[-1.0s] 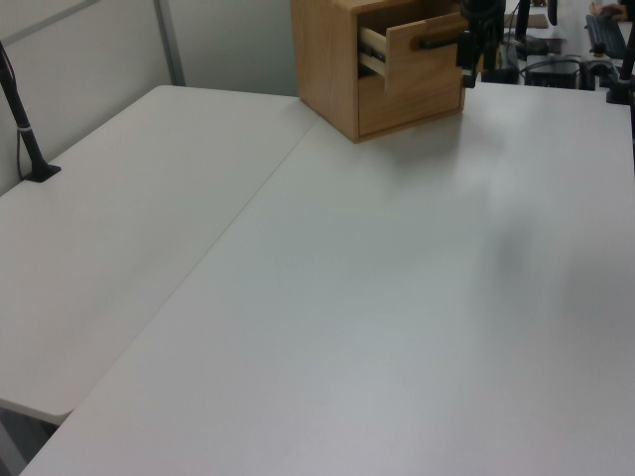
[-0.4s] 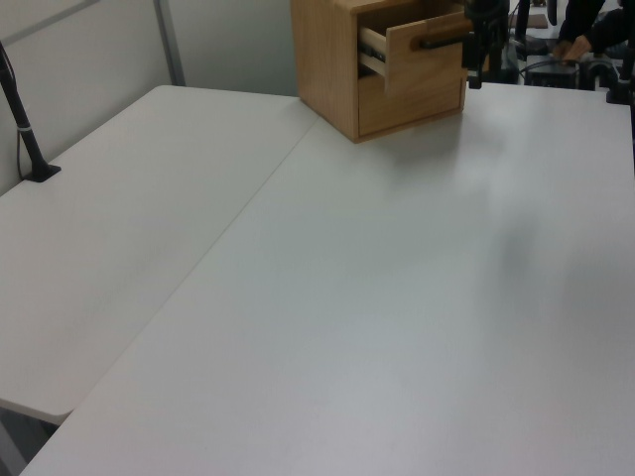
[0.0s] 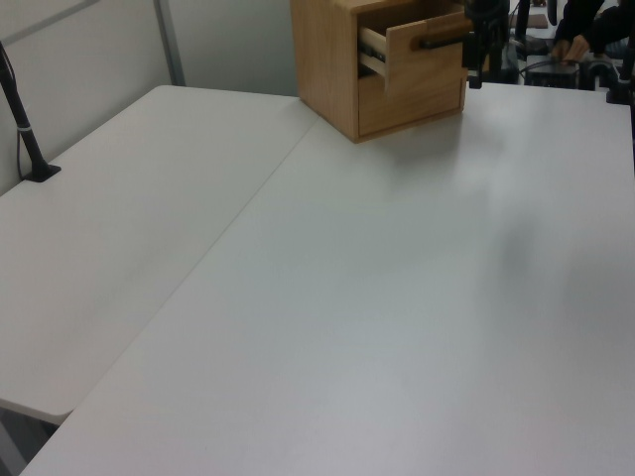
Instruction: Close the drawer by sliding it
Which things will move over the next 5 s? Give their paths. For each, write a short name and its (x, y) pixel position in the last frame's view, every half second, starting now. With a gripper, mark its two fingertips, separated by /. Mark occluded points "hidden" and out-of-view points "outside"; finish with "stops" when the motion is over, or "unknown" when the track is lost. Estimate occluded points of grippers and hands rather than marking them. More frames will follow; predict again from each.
wooden drawer with black handle: (432, 46) (432, 46) (432, 46) (432, 46) (432, 46) (430, 45) (421, 41) (415, 39) stops
gripper: (494, 70)/(476, 88) (496, 73)/(482, 87) (492, 80)/(487, 84) (484, 66)/(477, 69) (458, 81)/(450, 82) (444, 69)/(437, 70) (431, 55)/(424, 55) (424, 50)/(415, 51) (419, 49)/(411, 50) (427, 48)/(418, 49) (480, 52)/(459, 62)

